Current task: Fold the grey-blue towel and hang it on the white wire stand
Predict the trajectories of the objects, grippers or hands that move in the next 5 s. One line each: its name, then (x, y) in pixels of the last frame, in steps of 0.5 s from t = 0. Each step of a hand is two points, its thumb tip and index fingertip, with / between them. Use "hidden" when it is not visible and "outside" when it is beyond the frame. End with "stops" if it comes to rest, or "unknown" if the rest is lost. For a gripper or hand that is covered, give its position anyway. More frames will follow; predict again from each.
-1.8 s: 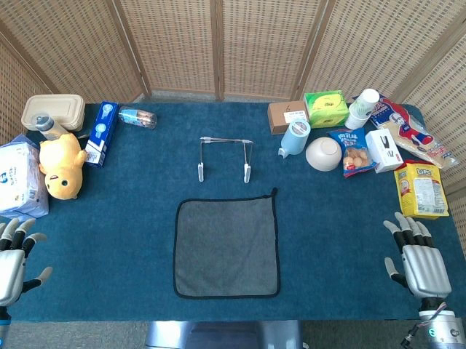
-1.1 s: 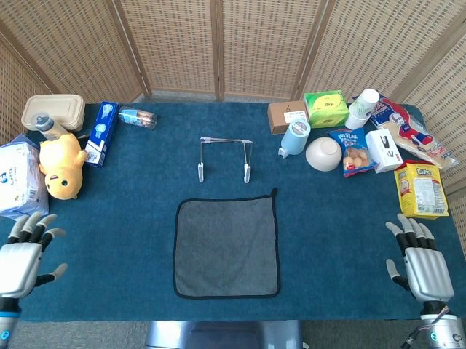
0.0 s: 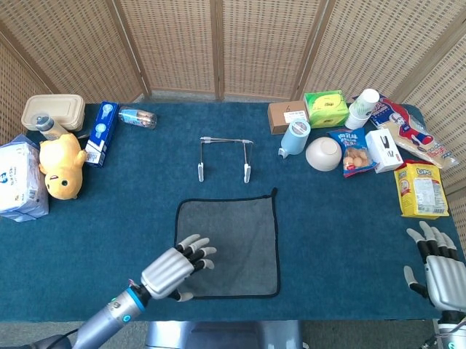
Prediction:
left robot hand: (192, 295)/(213, 267) (213, 305)/(234, 278) (219, 303)/(239, 276) (224, 301)/(243, 275) (228, 301)/(247, 275) (230, 302)/(250, 275) (231, 299)/(251, 272) (231, 293)/(247, 268) (230, 290)/(242, 269) (229, 287)/(236, 273) (228, 285)/(231, 277)
right robot hand: (406, 267)/(408, 230) (415, 268)/(417, 231) (419, 268)/(421, 232) (422, 270)/(426, 233) (425, 271)/(429, 234) (427, 272)/(431, 235) stops

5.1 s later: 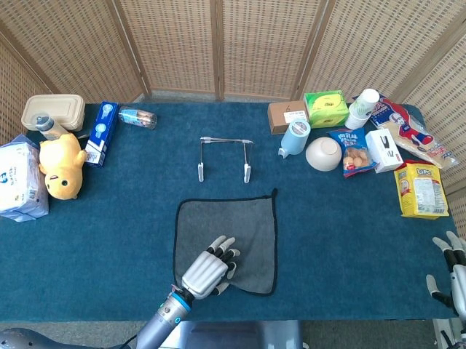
grey-blue towel: (226, 244) (226, 241) (226, 233) (226, 228) (227, 225) stops
left robot hand: (228, 284)/(229, 278) (228, 275)/(229, 268) (228, 246)/(228, 239) (227, 229)/(226, 222) (235, 223)/(234, 217) (242, 219)/(240, 213) (241, 217)/(240, 211) (240, 214)/(243, 204) (240, 214)/(252, 178) (238, 216)/(252, 175) (237, 217)/(252, 175)
right robot hand: (428, 276)/(433, 238) (428, 276)/(433, 239) (431, 278)/(436, 241) (432, 280)/(438, 244) (437, 283)/(444, 247) (441, 285)/(448, 249) (441, 286)/(448, 249) (442, 286)/(448, 249) (443, 287)/(450, 250) (439, 286)/(446, 249) (437, 285)/(444, 248)

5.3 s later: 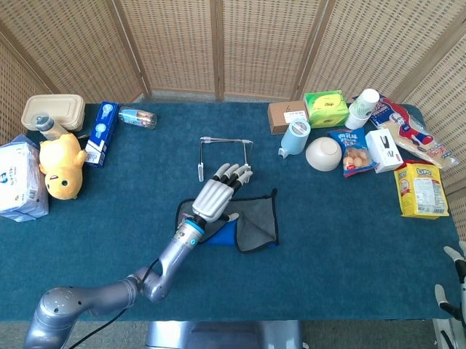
left robot hand: (238, 215)/(252, 173) (227, 227)/(243, 186) (183, 251)/(202, 220) (184, 248)/(203, 220) (193, 242)/(213, 216) (201, 240)/(218, 217) (204, 240)/(211, 227) (204, 232)/(201, 226) (203, 215)/(196, 212) (196, 212)/(196, 201) (189, 211)/(194, 187)
right robot hand: (438, 285)/(445, 248) (425, 279)/(430, 242) (412, 276)/(415, 239) (419, 279)/(423, 242) (427, 281)/(433, 244) (431, 283)/(438, 246) stops

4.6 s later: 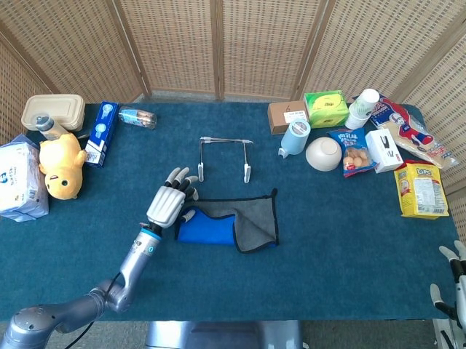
left robot hand: (194, 212)/(196, 198) (187, 211)/(194, 185) (188, 213)/(196, 184) (189, 216)/(197, 186) (154, 229)/(161, 197) (107, 240)/(110, 208) (82, 243)/(80, 211) (72, 236)/(68, 207) stops
right robot hand: (433, 284)/(440, 247) (432, 285)/(439, 248) (434, 286)/(441, 249) (427, 282)/(433, 244) (387, 268)/(385, 228) (335, 264)/(323, 220) (287, 267)/(267, 227) (253, 266)/(232, 232) (248, 255)/(227, 224) (254, 254)/(233, 225) (253, 249)/(233, 221)

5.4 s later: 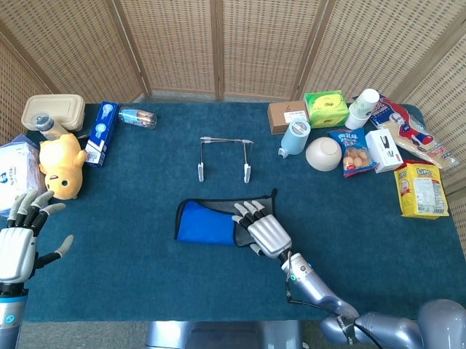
left robot hand: (72, 236)/(65, 206) (75, 236)/(68, 207) (74, 238)/(66, 207) (70, 238)/(63, 209) (68, 240)/(60, 210) (67, 241)/(60, 211) (69, 241)/(65, 211) (87, 235)/(91, 208) (112, 227)/(123, 201) (139, 225)/(158, 201) (164, 224)/(185, 202)
right robot hand: (251, 245)/(233, 217) (252, 242)/(237, 217) (255, 235)/(244, 218) (252, 227)/(239, 201) (257, 217)/(244, 188) (267, 213)/(254, 182) (280, 212)/(269, 179) (309, 218)/(302, 180) (340, 229)/(339, 188) (356, 233)/(358, 192) (371, 234)/(376, 193)

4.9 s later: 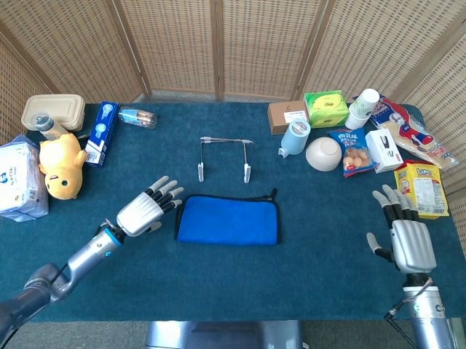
grey-blue towel: (227, 220) (227, 220) (227, 220) (227, 220) (227, 220) (228, 220) (229, 220) (229, 217) (208, 199) (199, 172) (215, 158)
left robot hand: (161, 224)/(181, 202) (175, 223)/(196, 203) (177, 221)/(201, 202) (179, 220)/(202, 201) (180, 220)/(201, 204) (182, 218)/(199, 205) (184, 216)/(195, 210) (186, 209)/(194, 203) (185, 190)/(194, 177) (184, 155)/(191, 139) (202, 139)/(208, 123)
right robot hand: (368, 234)/(374, 193) (379, 235)/(386, 193) (385, 236)/(394, 194) (386, 236)/(396, 194) (386, 236)/(396, 194) (386, 237)/(397, 195) (388, 237)/(401, 195) (390, 238)/(404, 195) (394, 238)/(408, 196) (392, 239)/(406, 198) (402, 243)/(417, 203)

